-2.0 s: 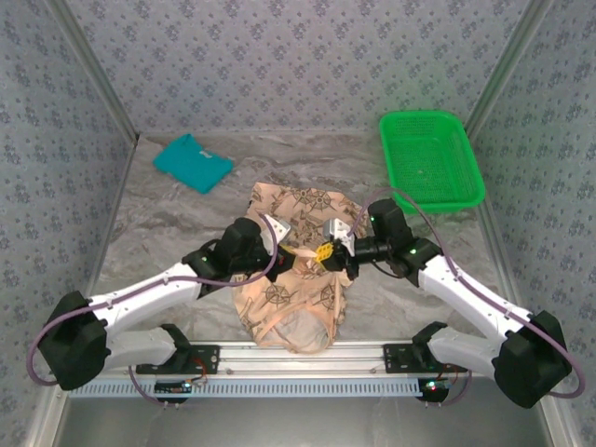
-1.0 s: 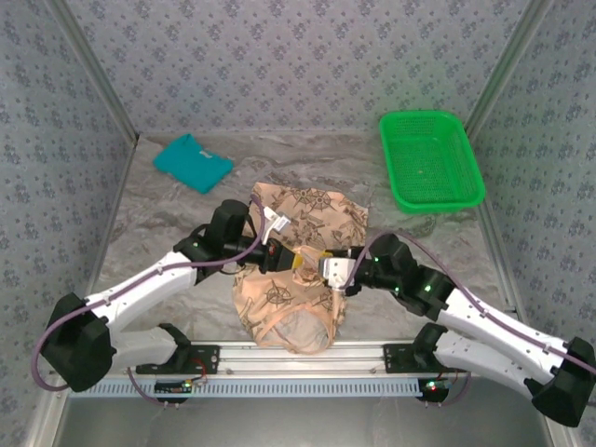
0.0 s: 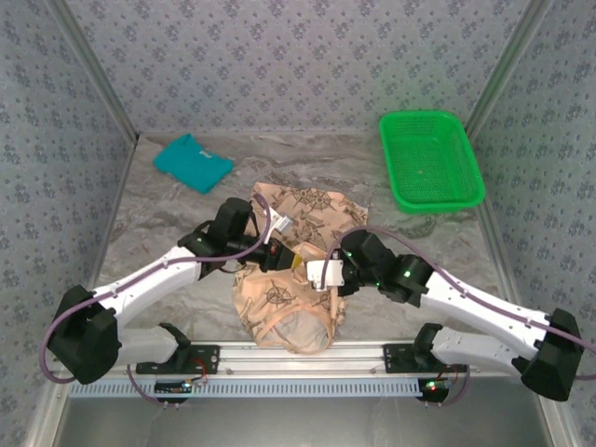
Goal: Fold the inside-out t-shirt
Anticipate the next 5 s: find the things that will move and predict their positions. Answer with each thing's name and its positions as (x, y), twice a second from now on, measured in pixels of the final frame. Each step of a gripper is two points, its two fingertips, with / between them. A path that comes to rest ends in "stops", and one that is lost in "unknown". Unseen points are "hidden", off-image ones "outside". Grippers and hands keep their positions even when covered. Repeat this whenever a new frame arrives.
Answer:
peach patterned t-shirt: (298, 259) (298, 259) (298, 259) (298, 260) (303, 258) (304, 256) (304, 257) (304, 250) stops
robot's left gripper: (300, 260)/(300, 260) (286, 244)/(291, 245) (290, 249)/(297, 251) (262, 228)/(278, 224) (269, 256)/(292, 262) (267, 293)/(289, 303) (265, 319)/(281, 326) (269, 287)/(269, 287) (273, 282)/(274, 282) (276, 279)/(277, 280) (280, 279)/(285, 281)
robot's right gripper: (320, 270)/(320, 269) (320, 286)/(320, 286) (309, 291)/(309, 291) (305, 259)/(305, 258) (373, 205)/(379, 202) (329, 258)/(338, 251) (309, 308)/(318, 300) (317, 290)/(321, 287) (287, 281)/(301, 262) (326, 247)/(338, 244) (354, 246)/(355, 245)

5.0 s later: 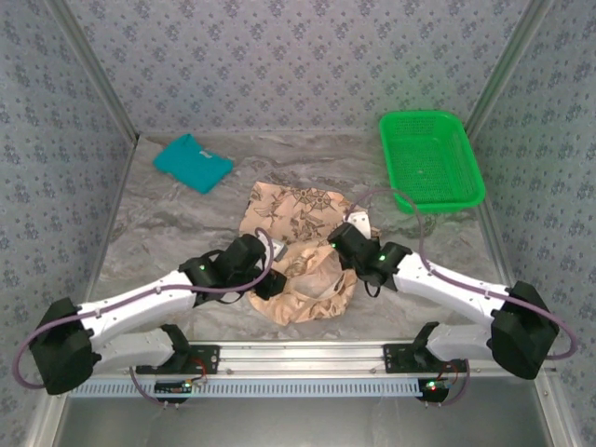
peach patterned t-shirt: (304, 250) (302, 250) (302, 249) (303, 245) (304, 244) (312, 240) (307, 173) (308, 153) (380, 198) (350, 199) (291, 193)
robot's left gripper: (280, 279)/(285, 282) (301, 286)/(319, 295) (318, 292)/(335, 305) (327, 305)/(326, 330) (337, 305)/(337, 306) (308, 256)/(309, 257) (248, 120)/(248, 121) (226, 114)/(227, 115) (217, 101)/(217, 102) (275, 198)/(285, 216) (211, 201)/(231, 197)
robot's right gripper: (354, 245)/(356, 245) (356, 238)/(357, 238) (364, 237)/(366, 237) (365, 236)/(366, 237) (365, 241)/(366, 241) (376, 228)/(377, 229) (368, 99)/(369, 100) (388, 84)/(390, 84) (445, 66)/(447, 67) (322, 103)/(323, 103) (261, 169)/(262, 169)

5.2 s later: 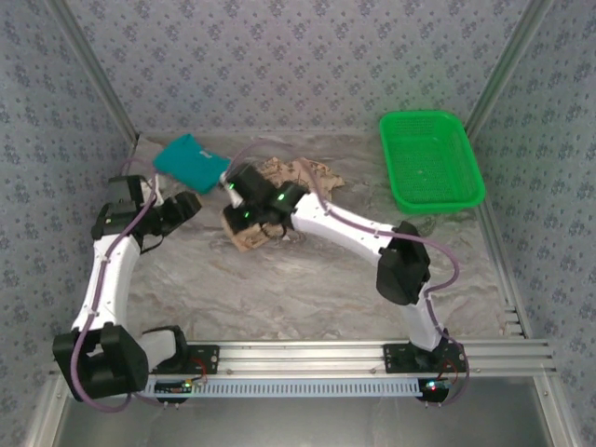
peach patterned t-shirt: (282, 199) (237, 263) (238, 274) (273, 258) (285, 262) (289, 262) (292, 262) (292, 253) (289, 229) (269, 215) (281, 222)
robot's left gripper: (184, 218)/(200, 205) (188, 261)/(202, 244) (190, 292)/(202, 276) (205, 270)/(205, 269) (211, 231)/(224, 221) (198, 238)/(216, 227) (216, 226)/(225, 222) (230, 203)/(231, 203) (230, 162)/(230, 162) (233, 140)/(233, 140) (267, 155)/(267, 155)
robot's right gripper: (228, 220)/(231, 218) (230, 272)/(237, 260) (240, 259)/(249, 247) (313, 252)/(314, 251) (310, 261)/(327, 249) (338, 210)/(359, 209) (334, 222)/(352, 224) (350, 215)/(368, 216) (358, 219)/(358, 219) (344, 199)/(360, 199) (288, 212)/(300, 197)

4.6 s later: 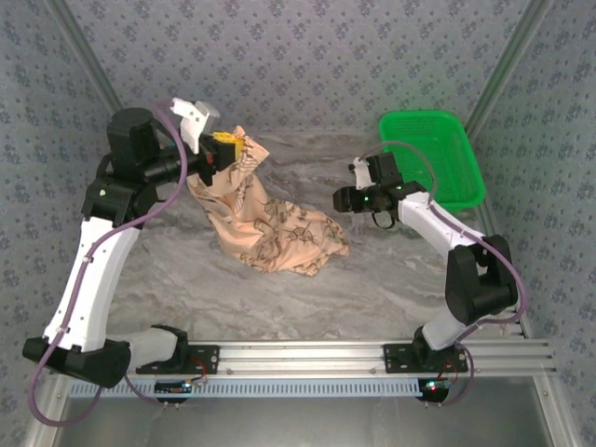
peach patterned t-shirt: (263, 214) (286, 223) (279, 222) (270, 218) (266, 219) (263, 216) (275, 227) (280, 233) (272, 229) (252, 215) (232, 201)
robot's left gripper: (241, 143)/(241, 143) (272, 159)/(273, 160) (277, 158)/(277, 159) (257, 149)/(257, 150) (257, 140)/(258, 140) (251, 112)/(251, 113) (262, 148)/(262, 148) (258, 166)/(258, 166) (244, 168)/(244, 168) (227, 151)/(227, 151) (211, 79)/(212, 79)
robot's right gripper: (335, 202)/(350, 201) (282, 209)/(294, 190) (268, 180)/(270, 177) (288, 243)/(297, 225) (250, 297)/(250, 290) (271, 264)/(278, 236) (338, 174)/(364, 173) (306, 207)/(323, 204) (334, 205)/(335, 205) (396, 182)/(397, 182) (392, 131)/(399, 133)

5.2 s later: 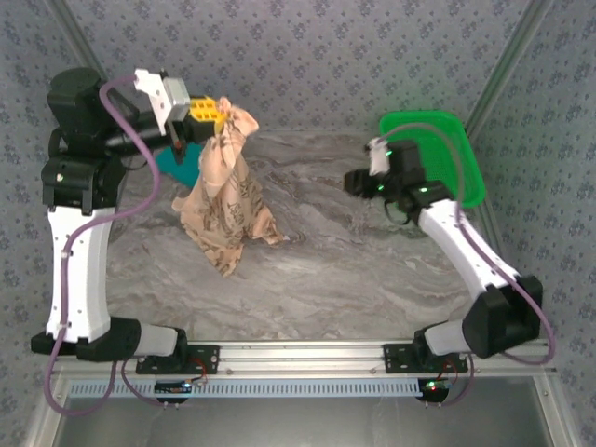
peach patterned t-shirt: (224, 196) (235, 223) (237, 229) (245, 229) (269, 233) (288, 245) (294, 251) (293, 252) (291, 255) (289, 258) (284, 258)
robot's left gripper: (225, 112)/(226, 112) (231, 163)/(231, 163) (225, 171)/(226, 171) (220, 167)/(220, 167) (215, 157)/(215, 157) (228, 198)/(228, 198) (228, 208)/(228, 209) (218, 189)/(218, 189) (178, 125)/(179, 126) (195, 102)/(195, 103) (229, 168)/(238, 168)
robot's right gripper: (346, 180)/(359, 179) (292, 232)/(308, 228) (268, 234)/(279, 228) (298, 216)/(298, 216) (361, 214)/(365, 211) (360, 263)/(379, 265) (354, 269)/(356, 270) (373, 214)/(373, 214) (433, 164)/(433, 164) (433, 155)/(433, 155) (372, 186)/(387, 189)

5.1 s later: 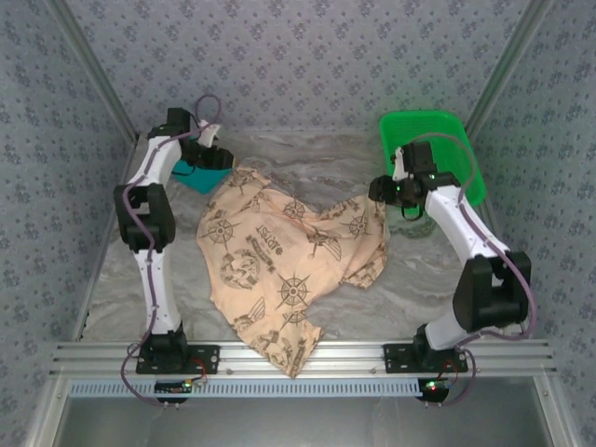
peach patterned t-shirt: (283, 258) (283, 258) (280, 257) (277, 257) (278, 257) (276, 255) stops
robot's left gripper: (224, 164)/(234, 164) (229, 243)/(242, 240) (219, 279)/(220, 279) (185, 263)/(196, 257) (210, 307)/(224, 298) (199, 285)/(199, 285) (202, 289)/(202, 288) (197, 281)/(197, 281) (210, 256)/(228, 250) (247, 312)/(268, 320) (269, 321)/(269, 321)
robot's right gripper: (373, 193)/(388, 197) (359, 276)/(375, 281) (368, 275)/(369, 276) (398, 271)/(411, 274) (375, 296)/(392, 303) (393, 258)/(408, 264) (373, 257)/(390, 264) (374, 261)/(374, 262) (385, 241)/(403, 249) (386, 256)/(405, 265) (386, 262)/(403, 272)

